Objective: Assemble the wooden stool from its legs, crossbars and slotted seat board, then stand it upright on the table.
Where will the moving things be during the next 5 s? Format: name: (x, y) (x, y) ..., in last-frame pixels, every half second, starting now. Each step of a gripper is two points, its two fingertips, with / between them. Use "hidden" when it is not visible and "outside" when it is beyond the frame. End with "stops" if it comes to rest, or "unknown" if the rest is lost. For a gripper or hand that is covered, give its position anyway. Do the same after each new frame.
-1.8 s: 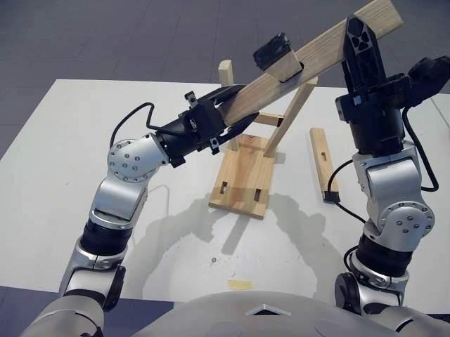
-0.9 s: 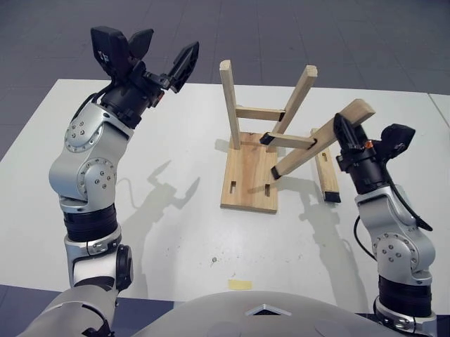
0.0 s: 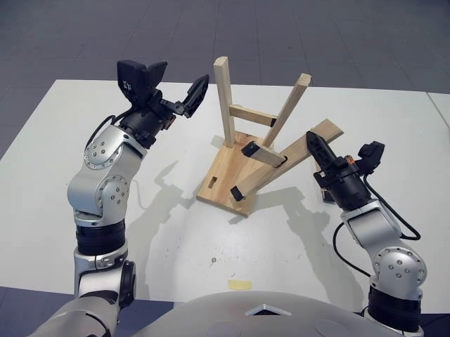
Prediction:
wooden seat board with two legs and crossbar: (243, 148) (243, 148) (243, 148) (243, 148) (247, 149) (250, 150) (253, 148) (257, 142) (261, 143) stops
wooden leg with crossbar: (285, 157) (292, 148) (313, 134) (307, 114) (313, 132) (318, 151) (322, 156) (324, 142) (340, 132) (331, 124) (331, 127)
left gripper: (167, 62)/(208, 74) (166, 65)/(206, 78) (166, 73)/(205, 86) (173, 154)/(196, 180) (153, 135)/(186, 152) (133, 117)/(175, 123) (123, 108)/(170, 109) (129, 114)/(174, 116) (134, 117)/(179, 120) (148, 121)/(191, 127) (149, 124)/(191, 129)
right gripper: (308, 131)/(316, 134) (309, 123)/(321, 124) (335, 114)/(347, 116) (340, 90)/(346, 96) (342, 109)/(349, 113) (345, 128)/(352, 131) (343, 134)/(352, 135) (337, 120)/(349, 119) (351, 110)/(367, 110) (340, 98)/(356, 95) (339, 102)/(355, 97)

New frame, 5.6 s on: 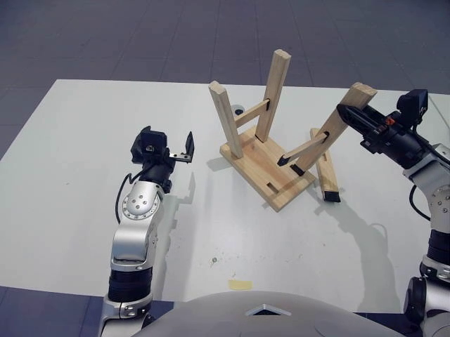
wooden seat board with two legs and crossbar: (261, 143) (261, 143) (262, 143) (261, 140) (258, 137) (257, 132) (255, 129) stops
wooden leg with crossbar: (330, 131) (323, 132) (323, 140) (316, 142) (309, 143) (303, 139) (301, 134) stops
slotted wooden leg: (324, 164) (324, 164) (324, 164) (324, 164) (324, 164) (324, 164) (324, 164) (324, 164) (325, 164) (338, 156) (391, 83)
left gripper: (150, 126)/(191, 131) (155, 126)/(195, 131) (156, 126)/(196, 132) (157, 124)/(198, 131) (159, 123)/(200, 131) (161, 121)/(201, 131) (161, 116)/(201, 126) (160, 112)/(200, 122) (159, 117)/(200, 125) (161, 119)/(201, 126) (165, 72)/(205, 73)
right gripper: (337, 106)/(352, 100) (327, 107)/(343, 101) (328, 119)/(345, 114) (321, 120)/(339, 116) (315, 123)/(333, 120) (311, 120)/(328, 118) (342, 81)/(356, 81) (392, 47)/(405, 49) (315, 175)/(344, 171) (333, 177)/(352, 174) (377, 100)/(406, 98)

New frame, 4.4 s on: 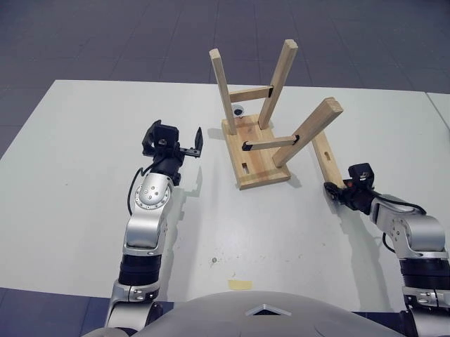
wooden seat board with two legs and crossbar: (255, 128) (255, 128) (255, 128) (255, 128) (255, 128) (255, 128) (255, 128) (255, 128) (255, 128) (255, 128) (246, 127)
wooden leg with crossbar: (303, 134) (303, 134) (303, 134) (303, 134) (303, 134) (303, 134) (303, 134) (303, 134) (303, 134) (303, 134) (255, 143)
slotted wooden leg: (328, 164) (380, 108) (411, 11) (338, 26) (265, 40) (233, 50) (229, 53) (212, 41) (177, 27) (162, 46) (150, 58)
left gripper: (160, 120)/(200, 127) (164, 94)/(204, 98) (170, 7)/(209, 0) (174, 4)/(213, 0) (178, 1)/(218, 0) (188, 0)/(223, 0) (189, 0)/(222, 0) (170, 0)/(198, 0) (135, 0)/(163, 0) (129, 0)/(157, 0) (129, 15)/(155, 18)
right gripper: (324, 183)/(342, 179) (369, 129)/(393, 128) (392, 19)/(432, 14) (333, 54)/(367, 44) (274, 89)/(302, 73) (249, 108)/(273, 89) (249, 110)/(277, 87) (275, 79)/(317, 58) (336, 7)/(396, 5) (352, 80)/(401, 81) (322, 88)/(357, 85)

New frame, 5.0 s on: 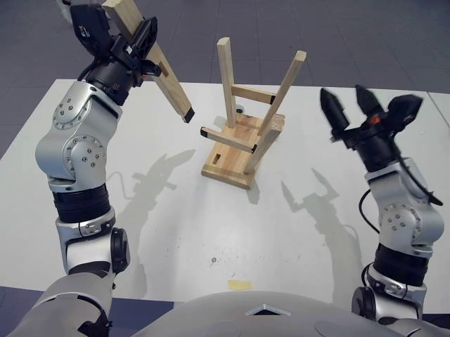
wooden seat board with two legs and crossbar: (246, 127) (246, 127) (246, 129) (246, 130) (245, 132) (245, 132) (244, 133) (252, 139) (268, 151) (283, 162) (284, 162)
wooden leg with crossbar: (255, 143) (255, 143) (254, 144) (254, 145) (253, 146) (251, 147) (248, 147) (254, 157) (264, 172) (275, 188) (275, 191)
slotted wooden leg: (150, 58) (151, 60) (162, 81) (172, 101) (183, 122) (185, 125) (188, 127) (197, 132) (210, 139) (222, 145) (222, 149)
left gripper: (129, 15)/(155, 18) (131, 18)/(156, 20) (142, 41)/(165, 44) (152, 65)/(174, 68) (163, 88)/(184, 91) (169, 93)/(188, 96) (174, 97)/(193, 101) (189, 104)/(205, 107) (209, 111)/(222, 116) (229, 119)/(239, 124) (229, 123)/(238, 128)
right gripper: (322, 88)/(357, 85) (296, 118)/(304, 95) (285, 123)/(294, 103) (275, 129)/(285, 111) (264, 134)/(276, 119) (260, 138)/(272, 121) (256, 141)/(268, 124) (250, 144)/(263, 125) (244, 145)/(256, 126) (238, 147)/(250, 126) (285, 83)/(296, 73)

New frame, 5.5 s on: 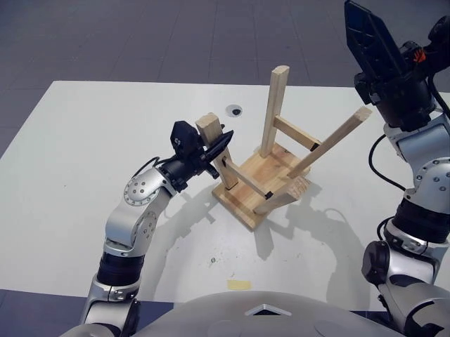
wooden seat board with two legs and crossbar: (281, 159) (279, 159) (278, 160) (279, 161) (279, 161) (279, 161) (278, 164) (276, 168) (279, 168) (281, 168) (284, 167)
wooden leg with crossbar: (273, 191) (262, 188) (248, 186) (246, 186) (245, 186) (245, 186) (230, 166) (210, 140) (217, 153) (220, 160) (224, 159)
slotted wooden leg: (218, 151) (214, 147) (209, 142) (211, 142) (210, 141) (210, 140) (223, 125) (240, 105) (235, 112) (231, 117) (228, 120)
left gripper: (224, 125)/(233, 131) (197, 75)/(220, 78) (173, 15)/(215, 19) (210, 53)/(249, 68) (150, 81)/(187, 98) (186, 169)/(202, 203) (201, 171)/(215, 206) (202, 147)/(221, 178) (219, 164)/(227, 201) (224, 166)/(231, 200) (229, 174)/(234, 192)
right gripper: (347, 1)/(356, 7) (340, 3)/(357, 7) (322, 22)/(335, 24) (291, 56)/(298, 43) (289, 191)/(300, 173) (285, 179)/(308, 163) (282, 182)/(305, 164) (280, 199)/(300, 178) (283, 198)/(307, 176) (288, 197)/(309, 176) (294, 192)/(308, 179)

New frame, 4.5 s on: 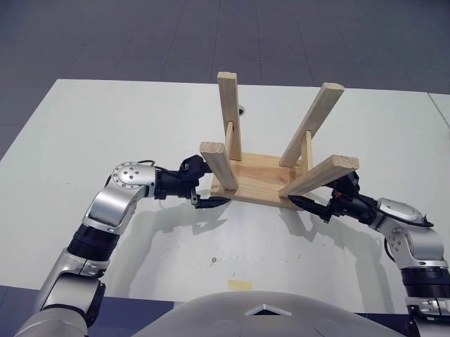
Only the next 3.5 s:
wooden seat board with two legs and crossbar: (281, 168) (284, 167) (279, 159) (269, 145) (269, 145) (270, 145) (266, 139) (268, 108)
wooden leg with crossbar: (220, 160) (224, 159) (223, 138) (219, 105) (219, 105) (221, 105) (218, 96) (223, 98)
slotted wooden leg: (231, 117) (228, 120) (224, 129) (219, 142) (219, 142) (220, 141) (217, 138) (214, 135)
left gripper: (224, 166)/(231, 200) (229, 174)/(234, 192) (225, 160)/(229, 168) (214, 131)/(219, 133) (198, 150)/(206, 184) (214, 153)/(221, 178) (204, 143)/(209, 157) (195, 77)/(201, 82)
right gripper: (288, 197)/(309, 176) (294, 192)/(308, 179) (305, 174)/(314, 168) (319, 146)/(324, 147) (300, 185)/(317, 161) (282, 180)/(299, 160) (291, 168)/(302, 158) (325, 96)/(319, 108)

